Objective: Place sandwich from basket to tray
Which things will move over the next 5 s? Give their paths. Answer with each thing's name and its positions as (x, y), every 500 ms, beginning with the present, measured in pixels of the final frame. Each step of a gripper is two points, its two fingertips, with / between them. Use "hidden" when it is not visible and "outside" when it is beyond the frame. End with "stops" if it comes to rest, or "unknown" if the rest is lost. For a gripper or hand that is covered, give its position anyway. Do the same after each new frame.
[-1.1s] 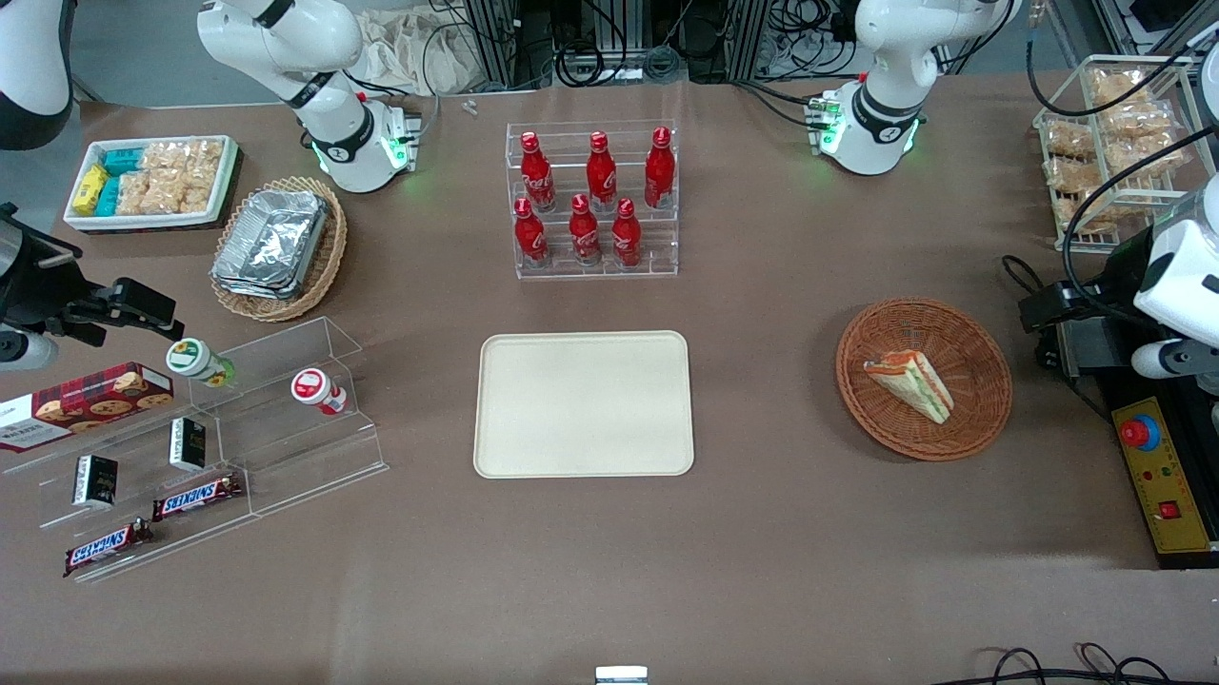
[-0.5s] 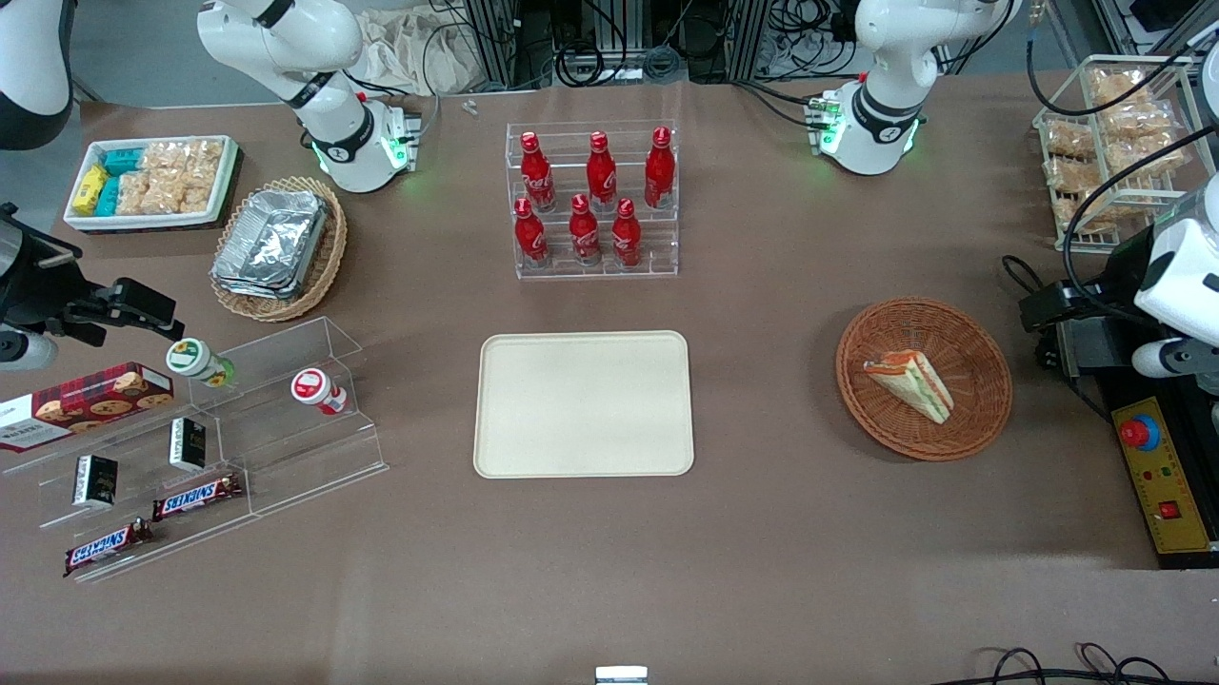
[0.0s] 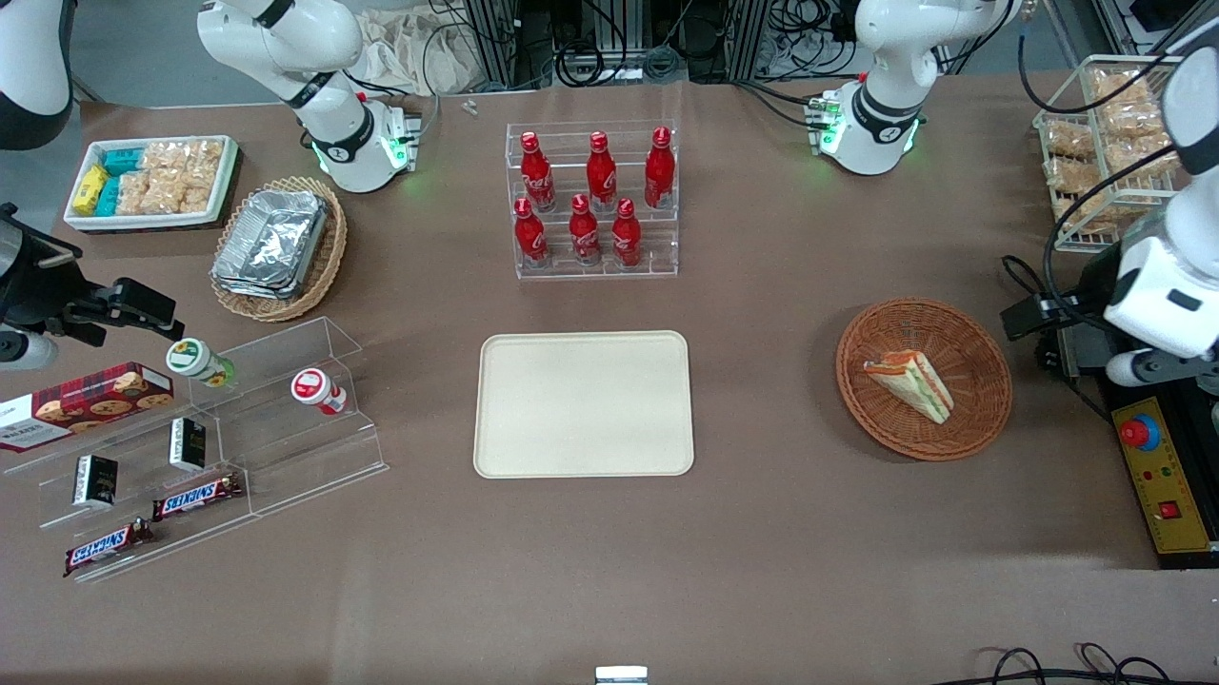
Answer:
wrapped triangular sandwich: (912, 384) (912, 384) (912, 384) (912, 384) (912, 384) (916, 381) (942, 365) (943, 365) (863, 363) hidden hidden
gripper: (1010, 335)/(1086, 320) (963, 340)/(1029, 322) (927, 367)/(979, 341) (913, 388)/(956, 355) (900, 392)/(936, 358) (901, 388)/(921, 366) (941, 358)/(950, 348) (965, 353)/(973, 347) (829, 342)/(839, 339) (715, 337)/(724, 336) (657, 368)/(665, 368)

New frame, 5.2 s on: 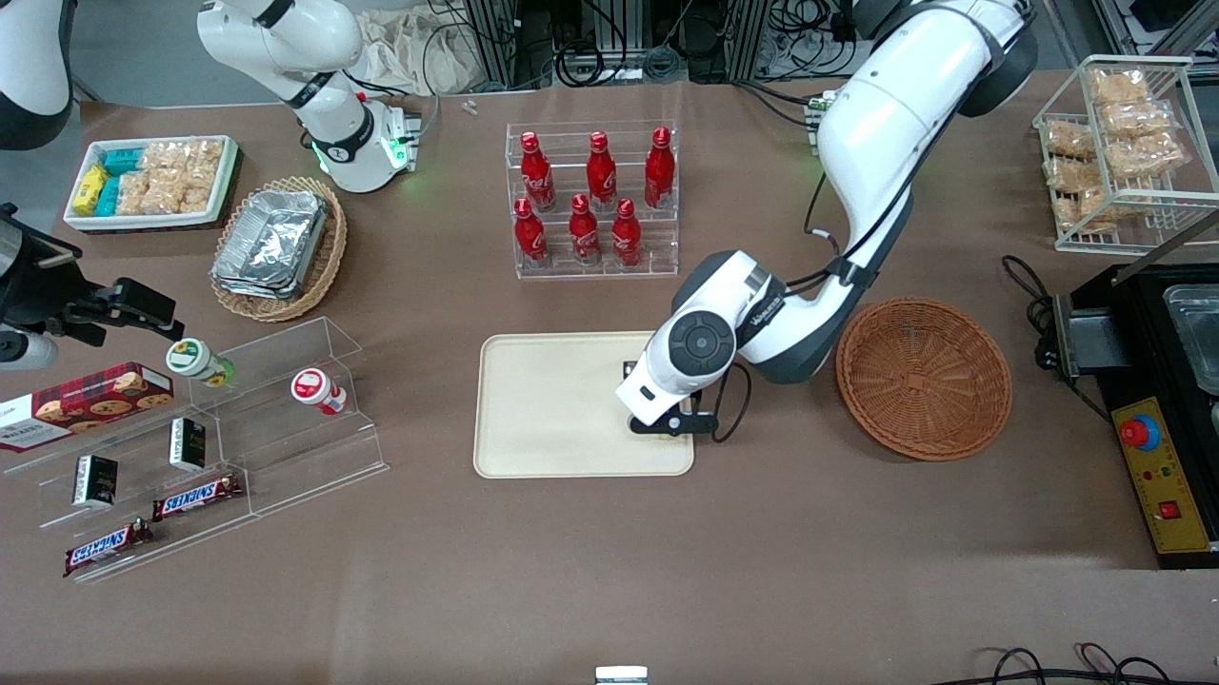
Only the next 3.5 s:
gripper: (656, 377)/(664, 377) (653, 390)/(673, 389) (711, 379)/(773, 374) (920, 380)/(994, 375) (1036, 376)/(1114, 372) (1046, 367)/(1125, 362) (1057, 368)/(1136, 361) (1028, 369)/(1107, 365)

